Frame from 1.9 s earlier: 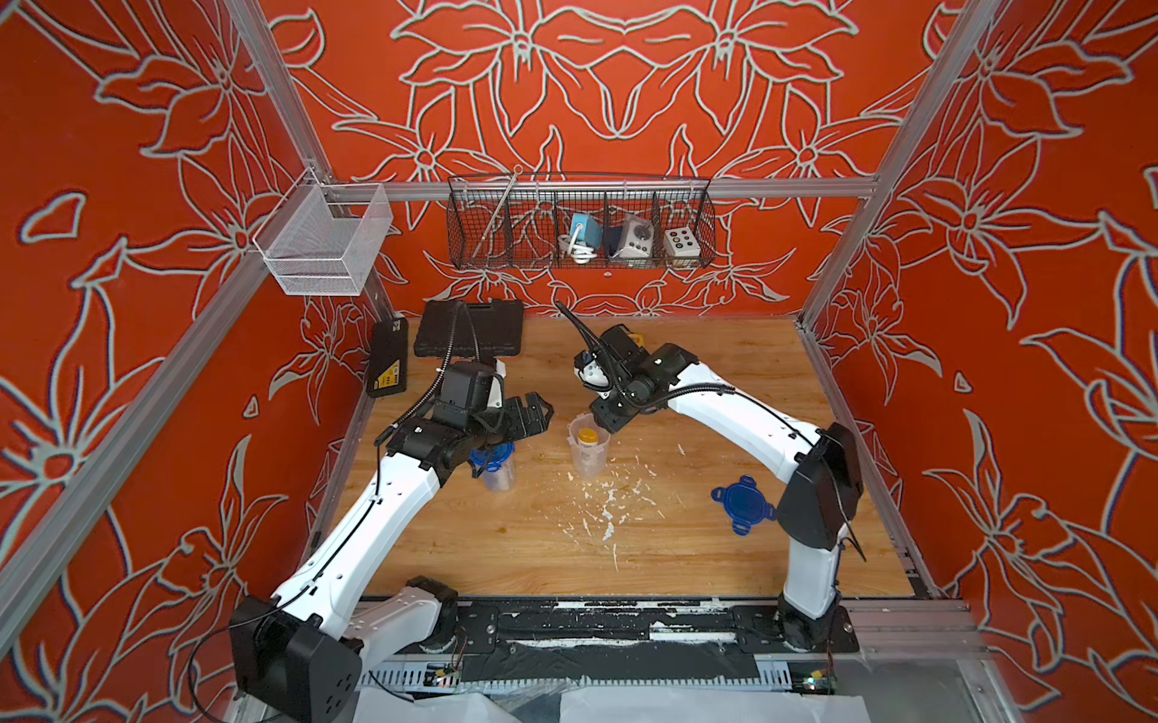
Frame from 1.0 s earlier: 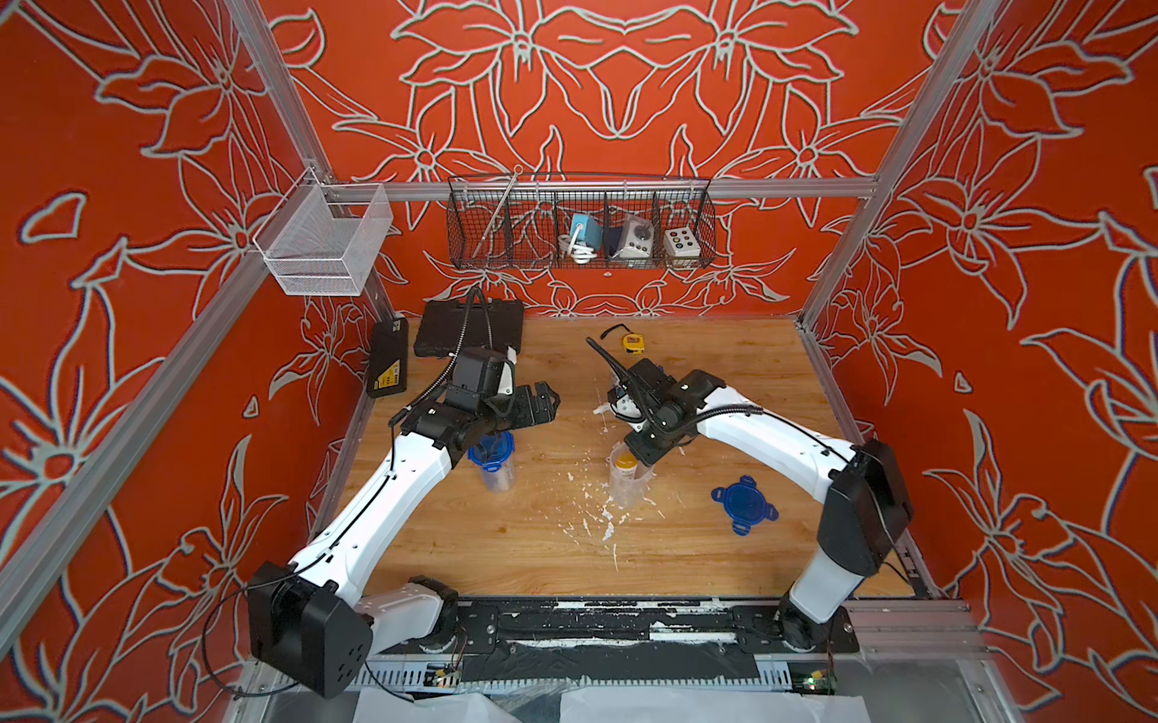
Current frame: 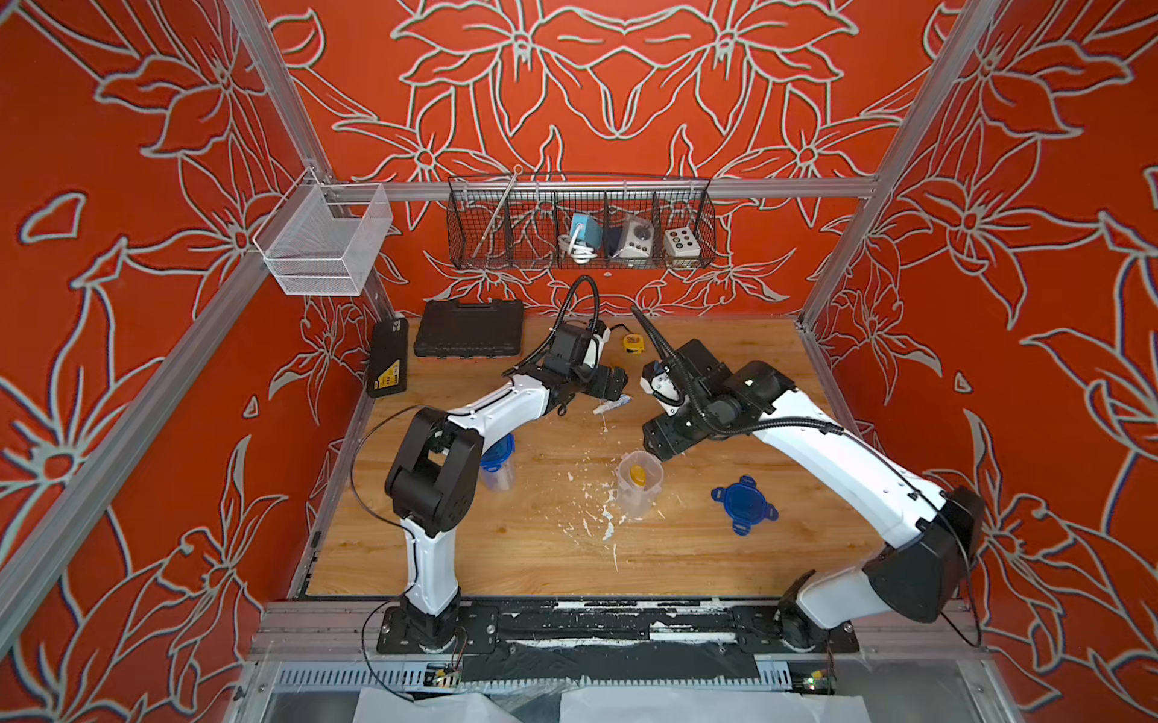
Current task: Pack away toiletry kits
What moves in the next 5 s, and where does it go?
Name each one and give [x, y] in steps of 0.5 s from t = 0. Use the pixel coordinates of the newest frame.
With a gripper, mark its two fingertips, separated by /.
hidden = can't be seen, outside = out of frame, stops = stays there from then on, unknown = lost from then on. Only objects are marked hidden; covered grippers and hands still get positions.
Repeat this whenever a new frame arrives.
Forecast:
white bottle with yellow cap: hidden hidden hidden [626, 404] [643, 461] [645, 462] [649, 463] [649, 463] [648, 464] [653, 458] [653, 455]
robot's left gripper: [591, 368]/[627, 379] [607, 364]/[633, 375] [616, 366]/[632, 373] [621, 366]/[629, 370] [620, 364]/[627, 367] [621, 362]/[629, 367] [632, 436]/[639, 443] [641, 450]/[648, 456] stops
robot's right gripper: [646, 447]/[678, 429] [677, 432]/[713, 419] [683, 430]/[720, 419] [685, 430]/[723, 420] [687, 432]/[726, 422] [685, 415]/[728, 409] [697, 396]/[738, 399] [710, 401]/[752, 405] [709, 402]/[751, 407] [694, 402]/[730, 407] [694, 398]/[729, 403]

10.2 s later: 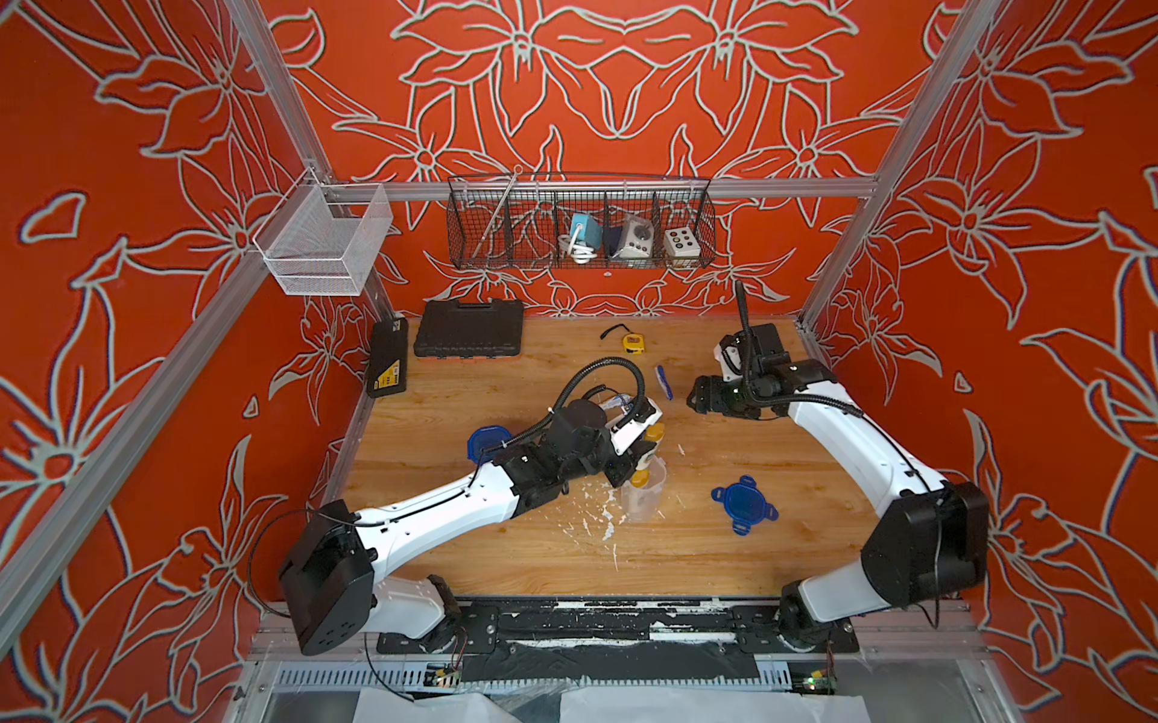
white bottle with yellow cap: [648, 446] [650, 454] [657, 463] [657, 470] [648, 482] stops
robot's left gripper: [648, 437]/[653, 444] [652, 442]/[657, 449] [657, 451]/[662, 459] [658, 460]/[662, 467] [647, 466]/[656, 481] [645, 457]/[661, 484] [605, 421]/[634, 446] [593, 415]/[624, 433] [597, 403]/[630, 419] [591, 396]/[623, 400] [620, 387]/[648, 382]
robot's right gripper: [688, 401]/[721, 406] [687, 401]/[720, 406] [687, 400]/[720, 404] [686, 400]/[719, 404] [686, 400]/[719, 404] [671, 385]/[701, 389] [653, 384]/[679, 385] [654, 391]/[674, 390] [660, 392]/[668, 392] [669, 379]/[677, 377] [681, 393]/[688, 389]

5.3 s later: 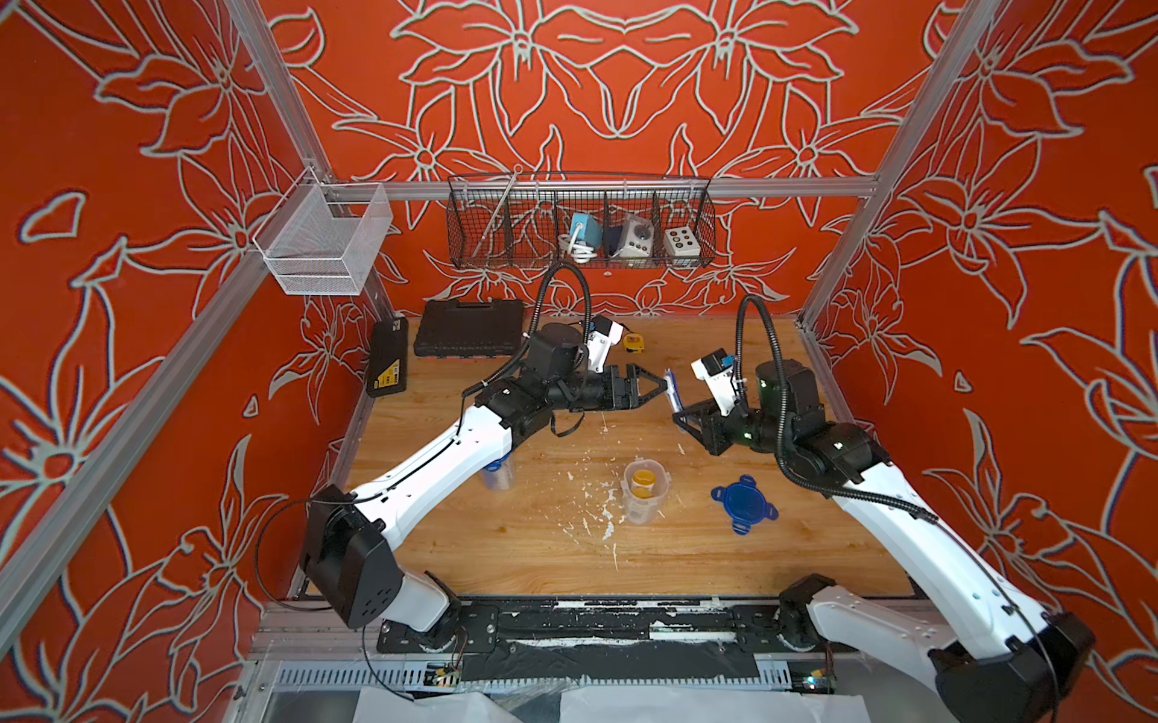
blue travel toothbrush: [673, 392] [674, 402] [675, 409] [649, 427] [653, 449] [660, 461] [655, 478] [654, 485] stops
robot's left gripper: [636, 390]/[665, 386] [654, 395]/[683, 392] [675, 400]/[680, 399] [651, 413]/[656, 414] [661, 451]/[665, 454] [662, 450]/[667, 454] [659, 465]/[663, 469] [654, 463]/[672, 481] [628, 405]/[663, 430] [604, 398]/[636, 414] [606, 398]/[630, 412]
robot's right gripper: [674, 417]/[681, 413] [674, 423]/[681, 419] [675, 426]/[682, 421] [677, 429]/[709, 414] [698, 417]/[738, 409] [711, 413]/[752, 411] [711, 408]/[755, 408] [715, 400]/[759, 401] [710, 393]/[757, 391] [706, 404]/[752, 402] [708, 411]/[754, 409]

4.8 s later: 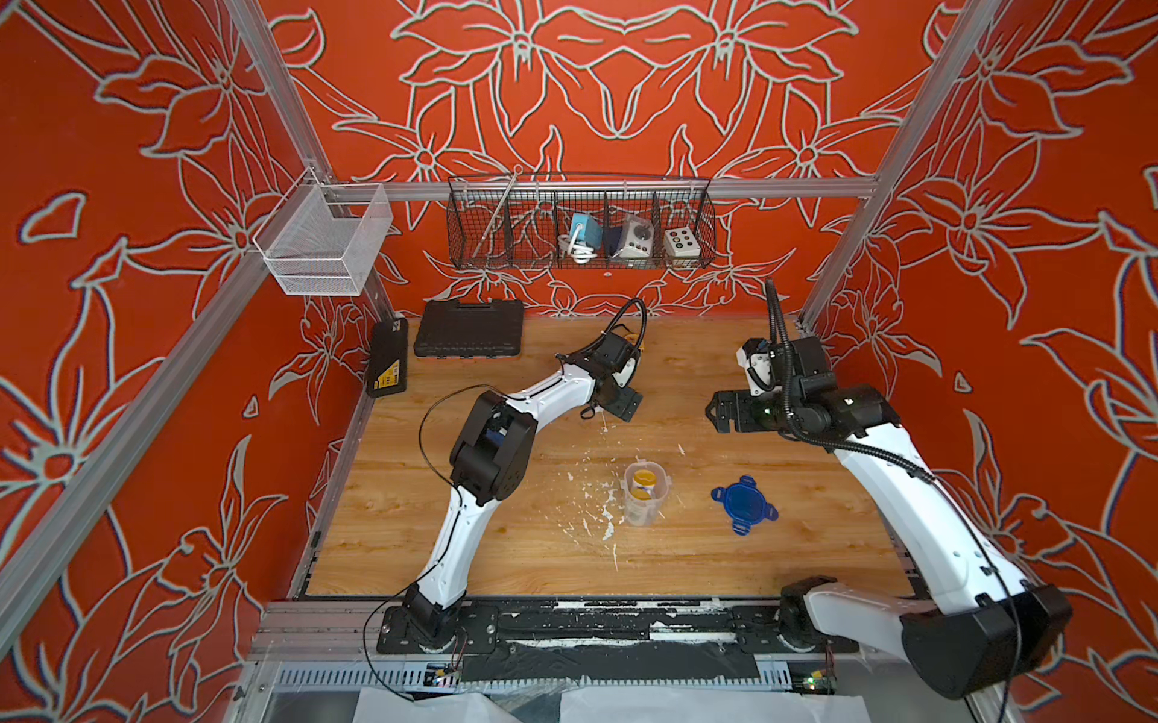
small toothpaste tube: hidden [612, 403] [617, 388] [626, 373] [645, 416] [653, 425] [653, 425] [652, 429] [660, 440] [666, 459] [664, 479]
robot's left gripper: [604, 392]/[634, 409] [610, 402]/[626, 413] [621, 412]/[625, 414] [626, 372]/[628, 374] [643, 422]/[644, 424] [654, 430]/[655, 431] [650, 435]/[652, 437] [643, 430]/[655, 442] [567, 442]/[602, 463] [552, 436]/[589, 447] [556, 429]/[592, 441]
robot's right gripper: [708, 411]/[754, 409] [706, 413]/[751, 412] [705, 408]/[750, 407] [689, 410]/[721, 406] [670, 406]/[684, 408] [651, 413]/[662, 416] [650, 416]/[657, 417] [647, 419]/[650, 420] [662, 419]/[665, 418] [660, 448]/[662, 446] [655, 468]/[658, 466]

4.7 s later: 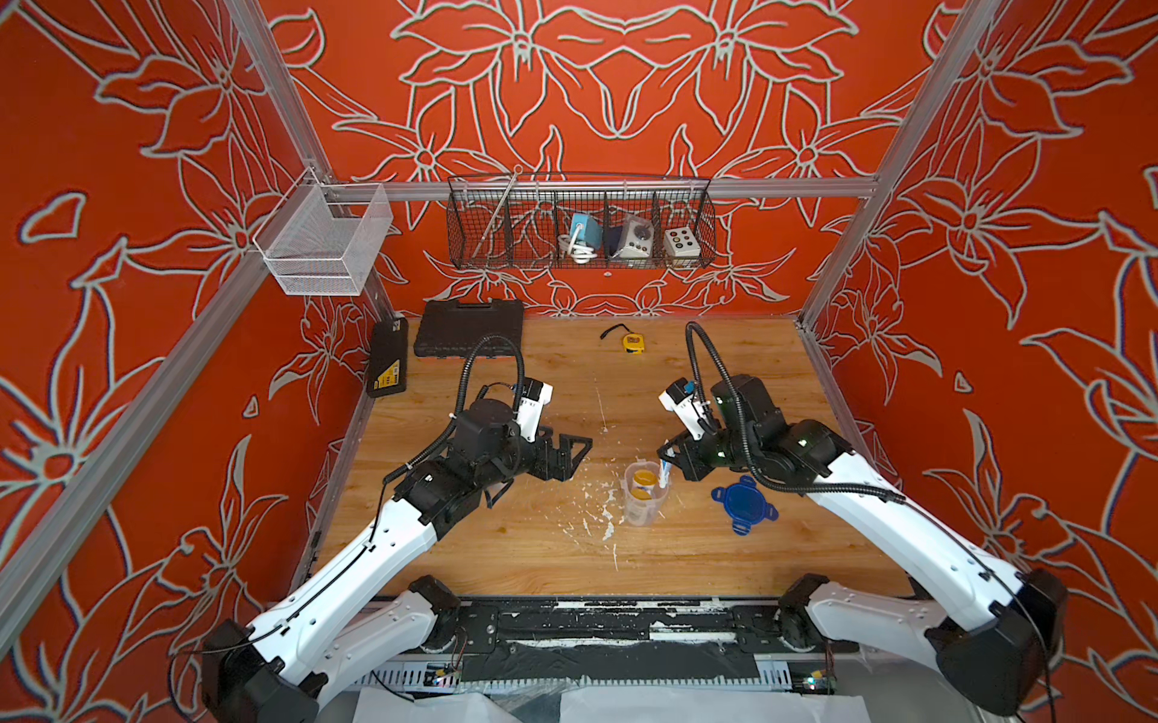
blue clip lid: [744, 504] [744, 504] [744, 504] [744, 504] [744, 504] [744, 504] [743, 501] [741, 494] [739, 483] [735, 475] [735, 468]
robot's left gripper: [554, 432]/[590, 443] [557, 427]/[593, 439] [563, 413]/[600, 426] [585, 413]/[618, 425] stops
robot's right gripper: [658, 453]/[661, 452] [655, 473]/[658, 471] [656, 467]/[677, 451] [722, 458]/[756, 457] [725, 487]/[774, 495] [729, 495]/[774, 518] [725, 497]/[766, 528] [725, 488]/[763, 515] [719, 476]/[760, 499] [716, 465]/[757, 489] [715, 457]/[755, 481]

